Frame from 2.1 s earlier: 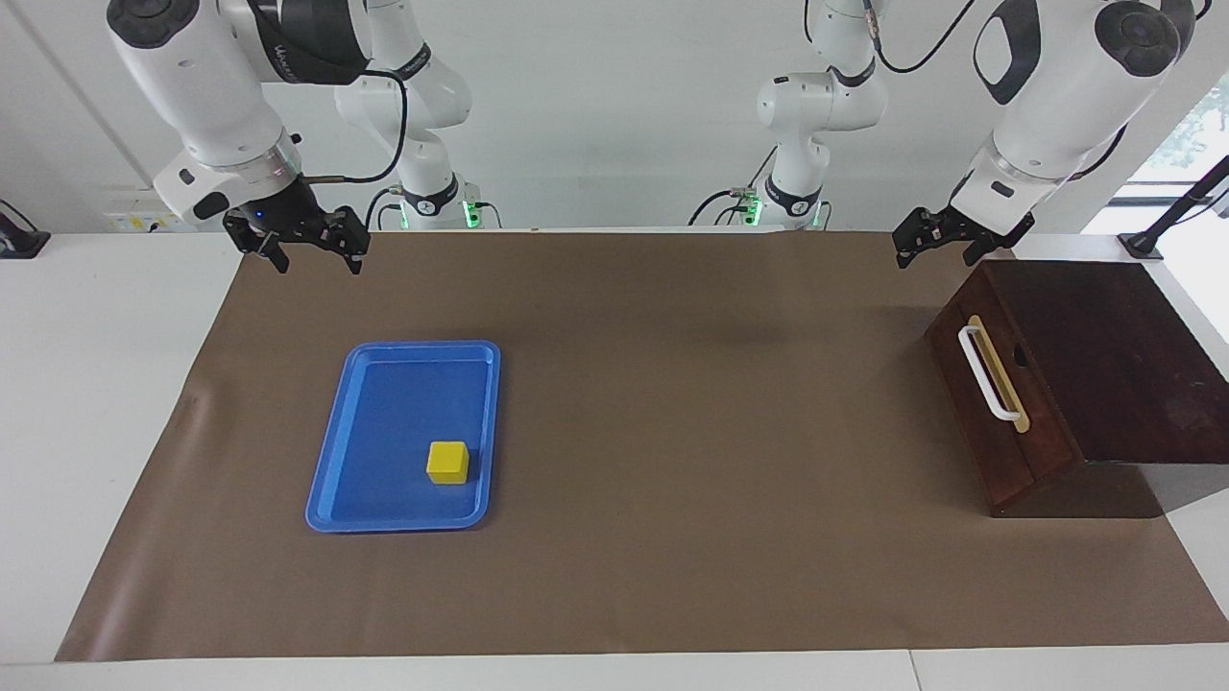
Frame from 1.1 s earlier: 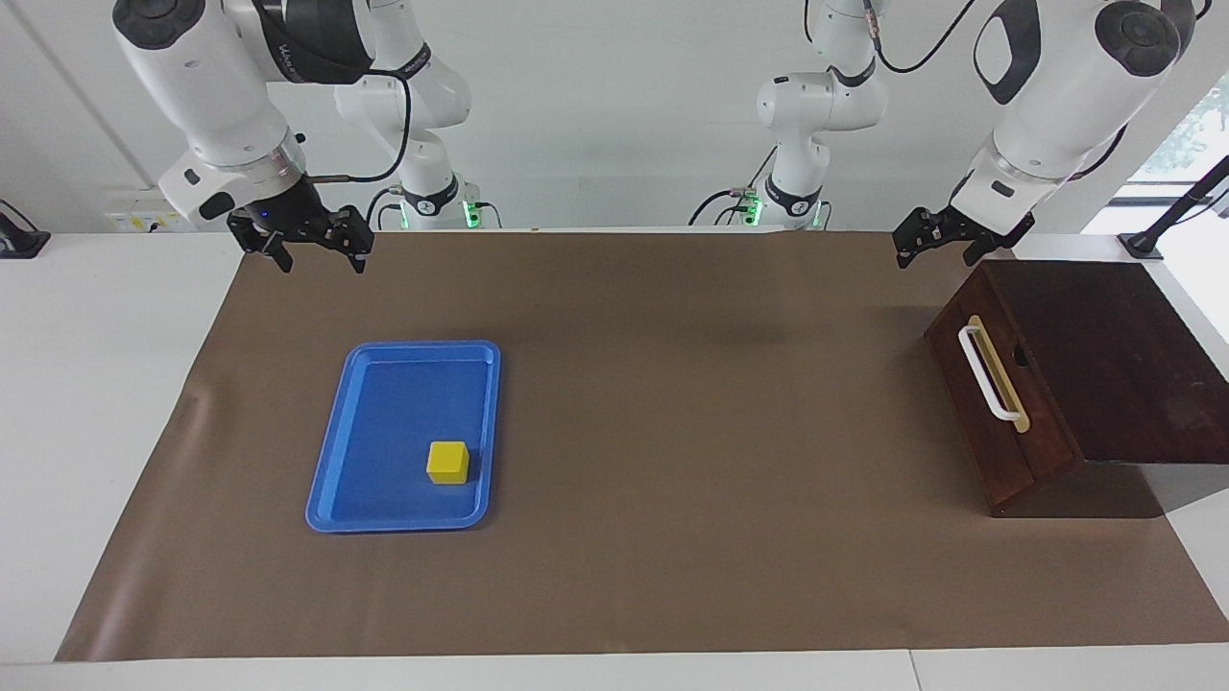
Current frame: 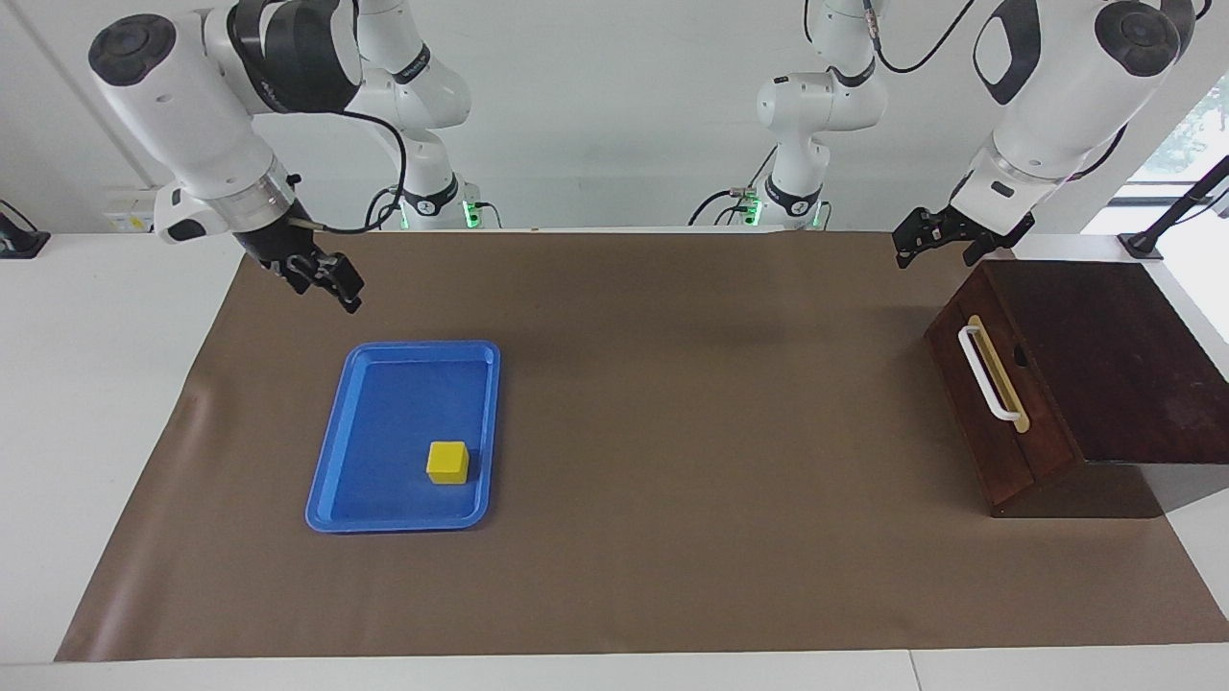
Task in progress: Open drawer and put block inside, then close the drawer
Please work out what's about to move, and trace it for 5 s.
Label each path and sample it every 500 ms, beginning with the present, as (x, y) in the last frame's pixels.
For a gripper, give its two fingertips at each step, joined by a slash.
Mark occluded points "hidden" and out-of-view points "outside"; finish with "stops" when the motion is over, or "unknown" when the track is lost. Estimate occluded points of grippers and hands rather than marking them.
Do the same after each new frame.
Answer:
robot's left gripper: (905, 263)/(966, 260) (905, 263)/(966, 260) (905, 263)/(966, 260) (905, 263)/(966, 260) (905, 263)/(966, 260) (905, 263)/(966, 260) (905, 263)/(966, 260) (903, 263)/(965, 260) (904, 283)/(971, 277) (908, 342)/(976, 334) (920, 368)/(986, 359)
robot's right gripper: (309, 293)/(354, 313) (374, 354)/(385, 395) (395, 407)/(391, 455) (406, 413)/(400, 462) (411, 432)/(402, 480) (419, 440)/(408, 487) (436, 441)/(426, 487) (449, 447)/(438, 492) (449, 450)/(441, 488) (446, 455)/(442, 483) (454, 429)/(452, 460)

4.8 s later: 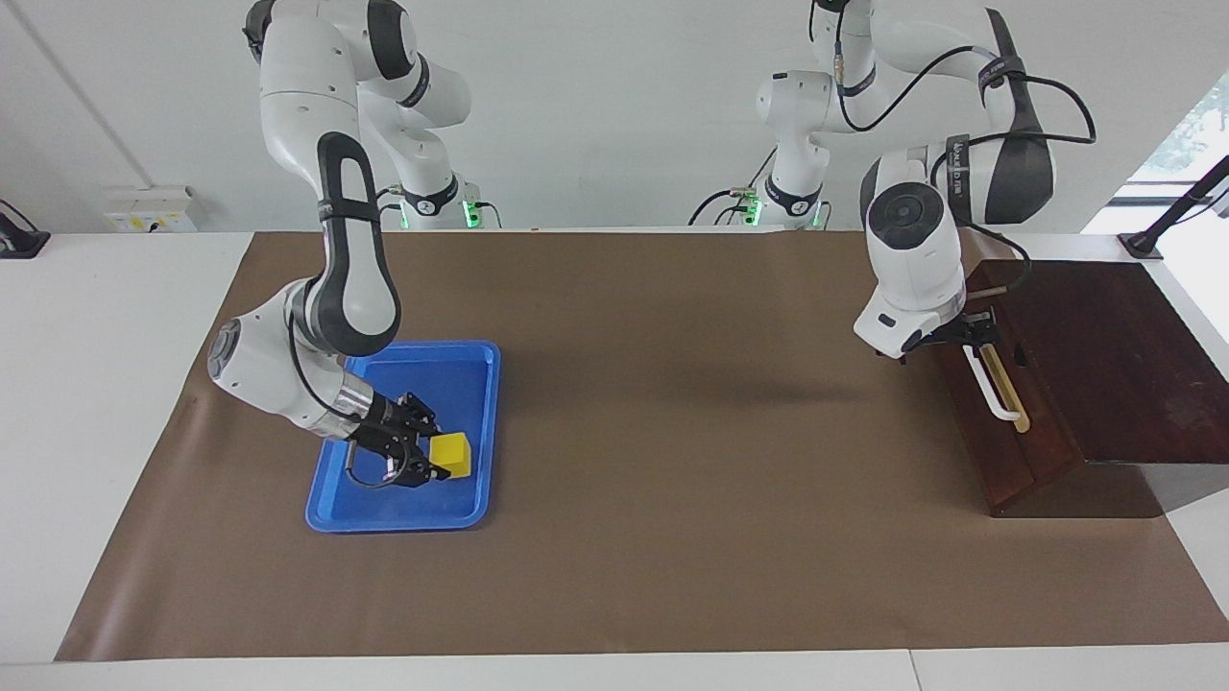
yellow block: (449, 455) (487, 420) (551, 392) (612, 365) (643, 361) (657, 361) stops
wooden drawer with white handle: (1066, 378) (1066, 378) (1066, 378) (1066, 378) (1066, 378) (1064, 378) (1034, 380) (996, 380) (976, 382) stops
robot's left gripper: (911, 363)/(977, 356) (938, 373)/(1002, 364) (929, 388)/(992, 381) (927, 395)/(989, 383) (927, 398)/(990, 386) (925, 402)/(987, 390) (891, 405)/(951, 393) (854, 405)/(913, 394) (826, 405)/(884, 394) (817, 401)/(874, 389) (809, 374)/(865, 356)
robot's right gripper: (452, 438)/(451, 468) (487, 407)/(487, 439) (561, 372)/(563, 405) (604, 356)/(608, 388) (637, 353)/(642, 384) stops

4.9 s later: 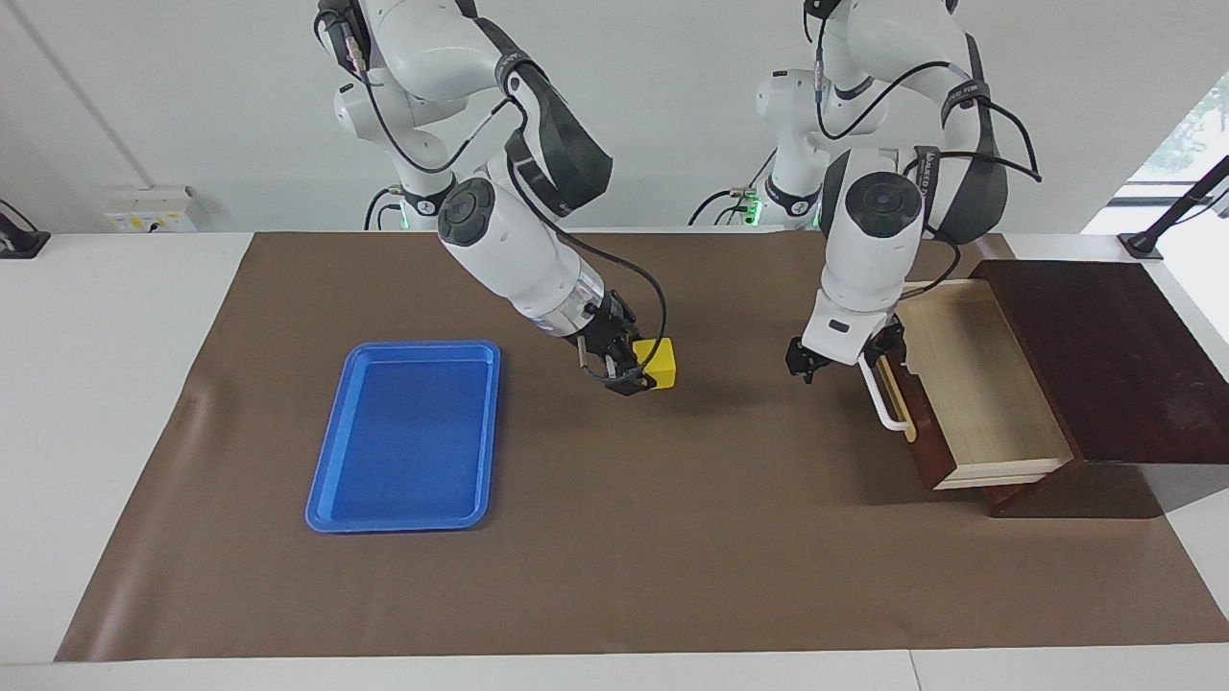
yellow block: (655, 363) (655, 363) (653, 363) (653, 363) (653, 363) (653, 363) (653, 363) (655, 363) (672, 363) (750, 362) (898, 351)
robot's left gripper: (809, 377)/(866, 361) (818, 376)/(844, 332) (814, 392)/(797, 339) (703, 398)/(693, 345) (676, 395)/(667, 343) (669, 389)/(662, 342) (669, 384)/(664, 353) (671, 384)/(666, 353) (677, 385)/(671, 354) (761, 384)/(752, 352) (959, 372)/(945, 339)
robot's right gripper: (646, 354)/(650, 385) (645, 355)/(650, 386) (645, 355)/(649, 386) (645, 355)/(649, 386) (645, 355)/(649, 386) (645, 355)/(649, 386) (646, 353)/(650, 384) (647, 353)/(651, 384) (635, 346)/(641, 397) (578, 347)/(578, 401) (476, 328)/(491, 378)

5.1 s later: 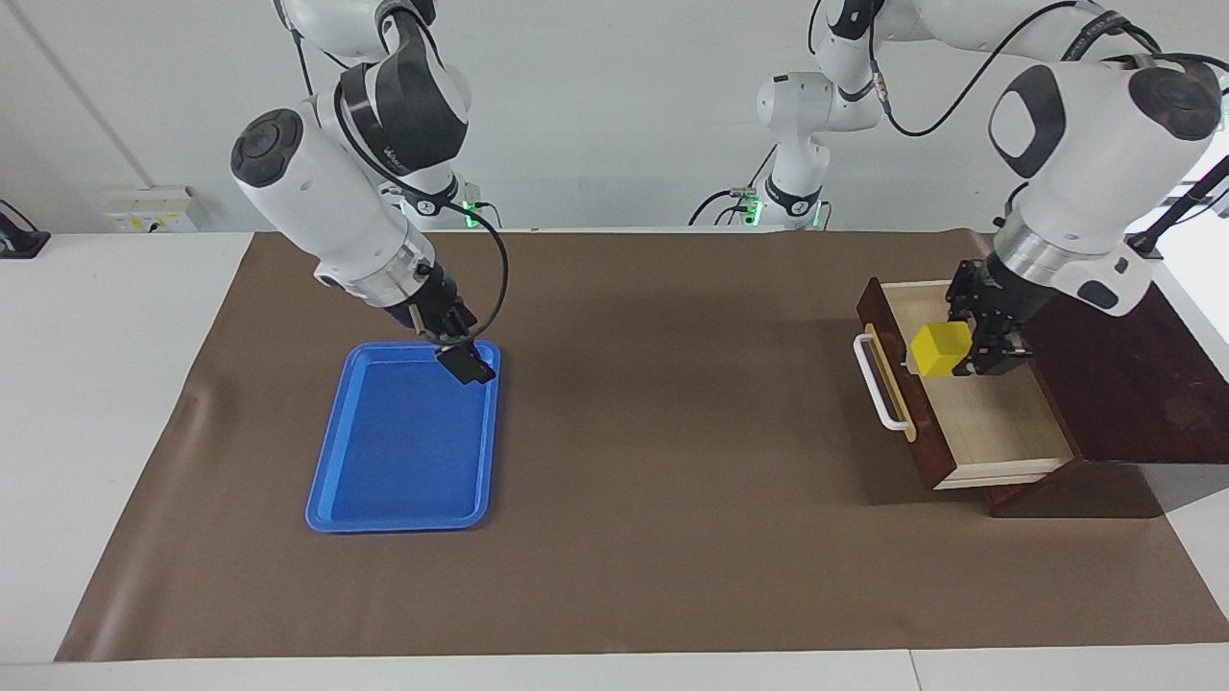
yellow block: (941, 347) (986, 363) (970, 364) (953, 364) (941, 365) (941, 365) (942, 365) (958, 364) hidden hidden hidden
wooden drawer with white handle: (966, 382) (966, 382) (966, 382) (966, 382) (966, 382) (966, 382) (966, 382) (979, 381) (1018, 379) (1052, 378) (1065, 378)
robot's left gripper: (999, 372)/(985, 340) (1002, 385)/(989, 356) (974, 387)/(957, 359) (960, 384)/(947, 356) (956, 385)/(943, 357) (990, 386)/(959, 339) (897, 396)/(875, 346) (915, 401)/(894, 352) (973, 399)/(948, 351) (1026, 393)/(1003, 345) (1013, 390)/(1002, 343)
robot's right gripper: (448, 321)/(471, 367) (331, 285)/(382, 311) (286, 281)/(347, 300) (270, 286)/(339, 290) (273, 281)/(343, 280) (279, 262)/(348, 261) (269, 265)/(340, 262) stops

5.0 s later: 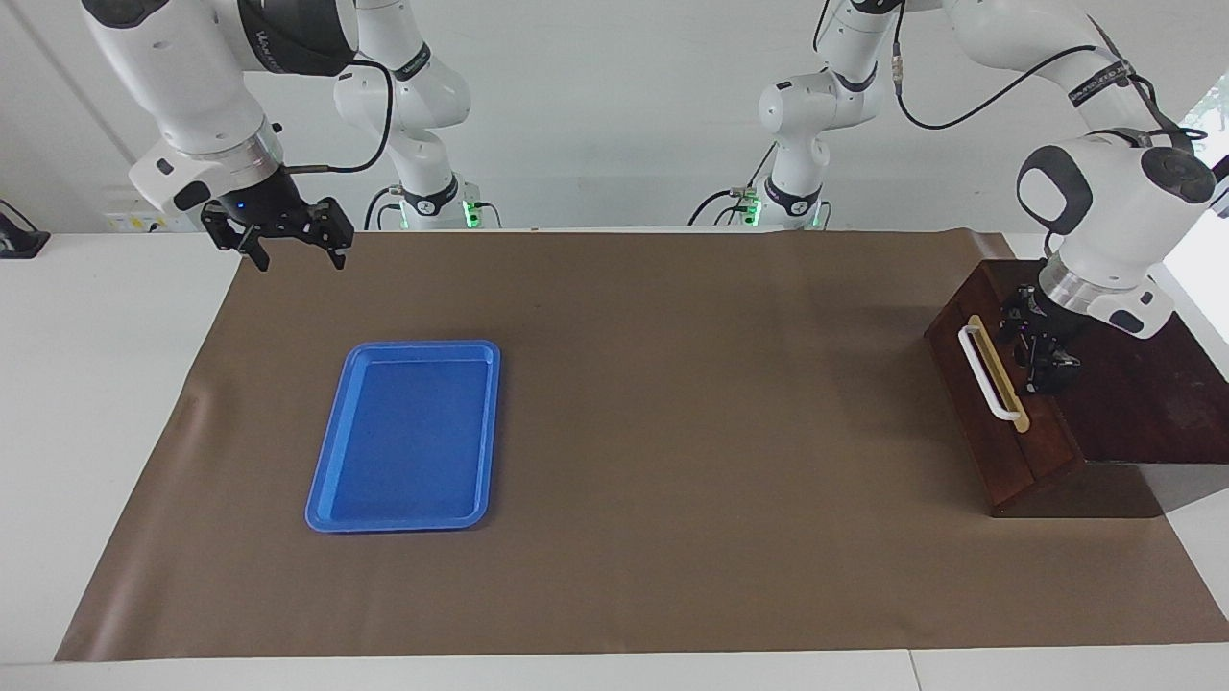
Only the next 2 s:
robot's left gripper: (1013, 390)/(1003, 342) (984, 340)/(1004, 301) (932, 290)/(985, 272) (924, 283)/(984, 277) (929, 275)/(991, 273)

